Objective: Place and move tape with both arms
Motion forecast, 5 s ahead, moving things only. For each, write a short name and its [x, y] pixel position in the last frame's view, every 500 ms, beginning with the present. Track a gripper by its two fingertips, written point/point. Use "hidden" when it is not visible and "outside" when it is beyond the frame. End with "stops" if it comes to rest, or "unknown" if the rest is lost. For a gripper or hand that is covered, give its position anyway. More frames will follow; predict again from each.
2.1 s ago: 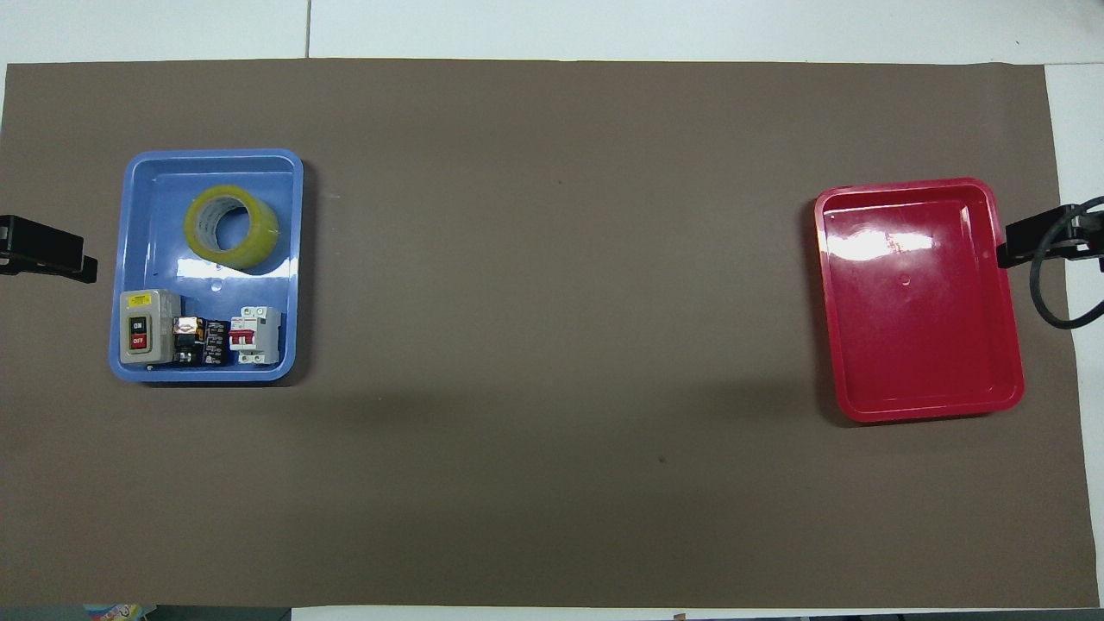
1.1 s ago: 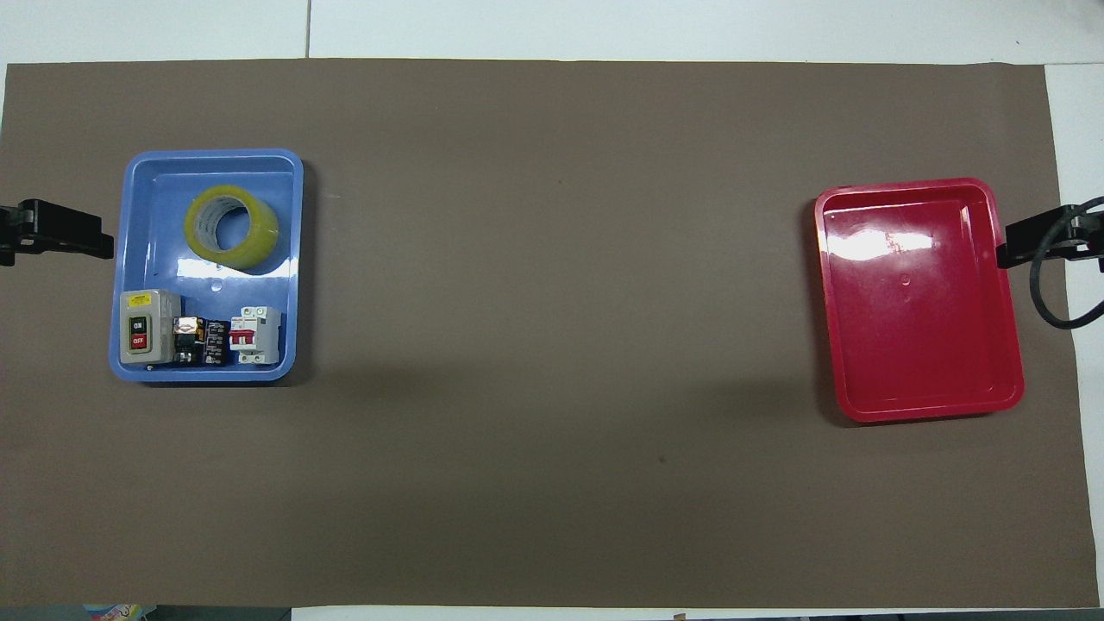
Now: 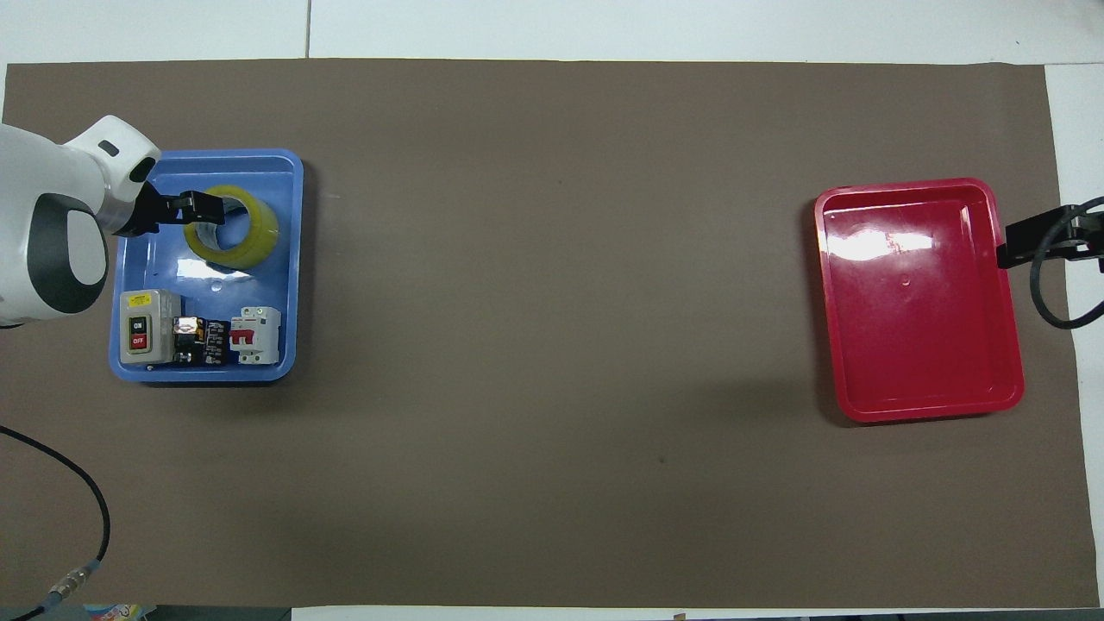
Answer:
yellow tape roll: [231, 228] [231, 228] [225, 225] [262, 219] [413, 246] [539, 291] [576, 304] stops
robot's left gripper: [215, 214]/[154, 222] [225, 226]/[168, 234] [209, 231]/[195, 233] [196, 217]/[180, 219] [404, 249]/[389, 253] [527, 300]/[513, 304] [551, 307]/[537, 311] [570, 287]/[513, 302] [419, 233]/[349, 248] [245, 227]/[168, 240] [117, 232]/[25, 249]
robot's right gripper: [1102, 260]/[1006, 256] [1102, 260]/[1006, 256] [1102, 260]/[1006, 256] [1102, 260]/[1005, 256] outside/[1010, 256] outside/[1011, 256] outside/[1010, 257] [1099, 262]/[1003, 259] [953, 240]/[864, 242] [755, 228]/[682, 231] [658, 268]/[594, 268]

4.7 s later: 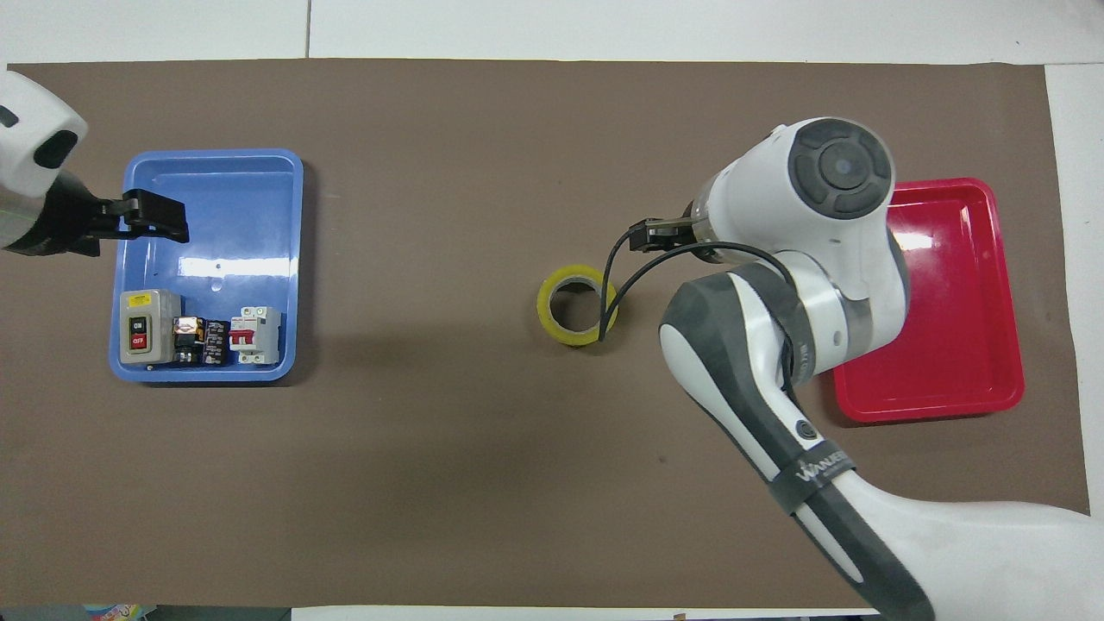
yellow tape roll: [578, 305] [578, 305] [578, 305] [581, 305] [625, 272] [811, 249] [923, 247] [914, 274] [913, 289] stops
robot's left gripper: [177, 230]/[92, 244] [101, 243]/[6, 259] [106, 263]/[15, 273] [103, 257]/[11, 267] [107, 253]/[16, 263] [106, 245]/[15, 254] stops
robot's right gripper: [714, 242]/[646, 243] [647, 277]/[585, 278] [652, 293]/[592, 294] [632, 302]/[600, 303] [649, 280]/[635, 280] [895, 222]/[879, 224] [977, 241]/[962, 242] [948, 269]/[934, 270] [952, 287]/[938, 288] [984, 274]/[934, 279] [1080, 235]/[999, 245]

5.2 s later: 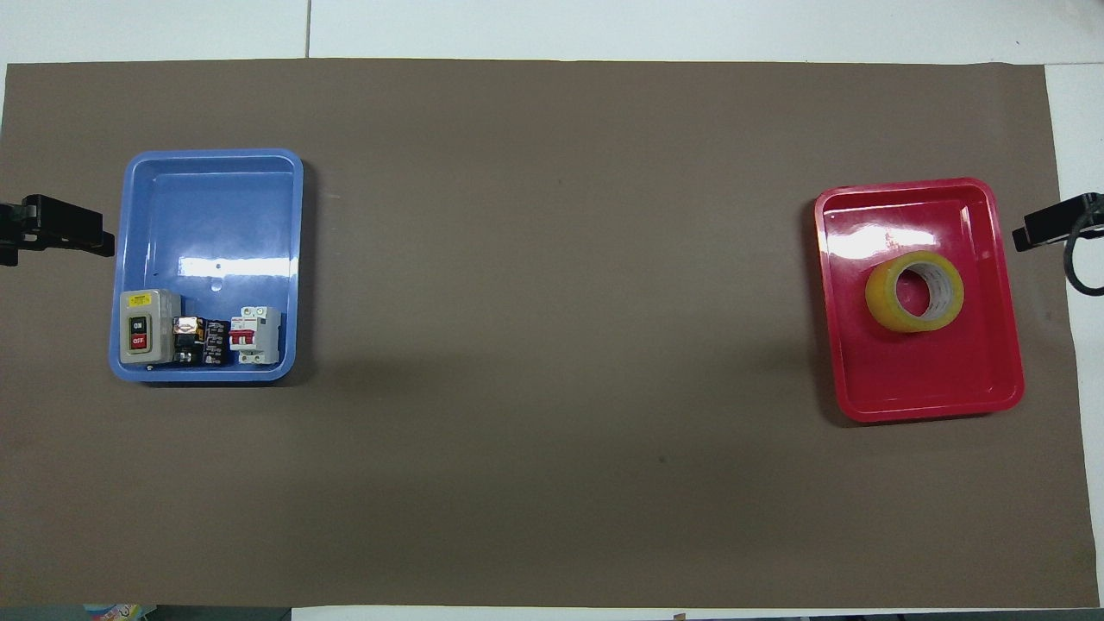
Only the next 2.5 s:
robot's right gripper: outside/[1022, 239] outside/[1055, 269] outside/[1051, 280] outside/[1041, 289] outside/[1039, 284] outside/[1041, 271]

